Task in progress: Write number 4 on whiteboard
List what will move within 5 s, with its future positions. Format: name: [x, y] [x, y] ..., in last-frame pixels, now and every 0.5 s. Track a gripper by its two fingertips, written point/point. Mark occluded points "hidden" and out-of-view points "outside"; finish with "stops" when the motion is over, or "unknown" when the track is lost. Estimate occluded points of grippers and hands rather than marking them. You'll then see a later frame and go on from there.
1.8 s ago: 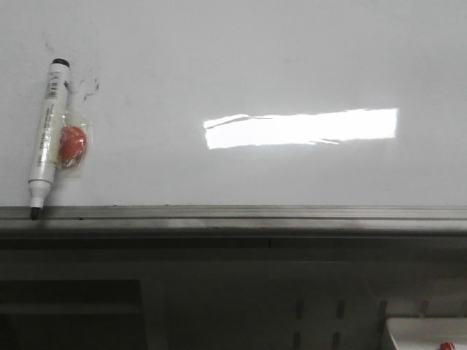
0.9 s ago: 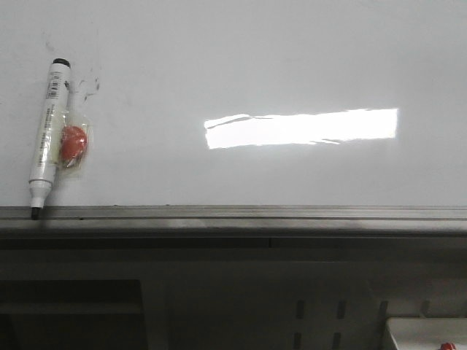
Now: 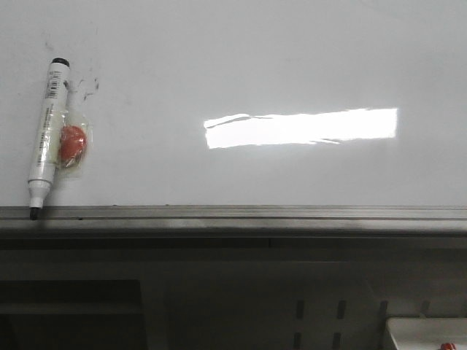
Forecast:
white marker with taped red magnet: [53, 139] [53, 139] [53, 139] [53, 139] [66, 132] [116, 77] [139, 84] [157, 96] [191, 55] [187, 15] [171, 73]
left gripper: outside outside outside [60, 160]/[38, 157] [68, 171]/[43, 164] [113, 139]/[89, 109] [129, 147]/[108, 108] [124, 153]/[101, 108] [72, 100]/[31, 47] outside outside
right gripper: outside outside outside outside outside [428, 95]/[463, 95] [301, 75]/[338, 77] [179, 48]/[217, 52] [207, 12]/[239, 17] outside [175, 45]/[203, 42]

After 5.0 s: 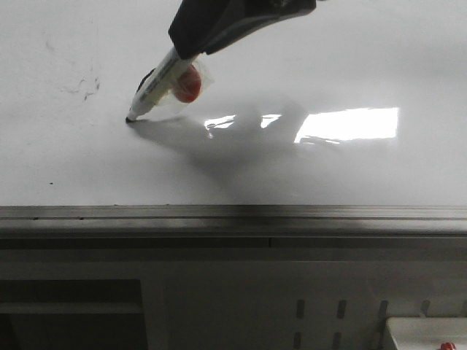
white marker with taped red magnet: [171, 73] [255, 67] [235, 51] [183, 53] [127, 64] [82, 56] [54, 46] [20, 76] [44, 114] [46, 117] [50, 122]
left gripper: outside outside outside outside [33, 125]/[10, 85] [80, 134]/[47, 100] [65, 116]/[31, 91] [38, 139]/[7, 113] [59, 162]/[21, 98] [59, 137]/[16, 109] [59, 100]/[9, 128]
right gripper: [175, 45]/[203, 42] [268, 37]/[292, 34] [247, 18]/[272, 17] [190, 18]/[220, 16] [130, 25]/[168, 24] [86, 15]/[132, 15] outside outside outside outside outside

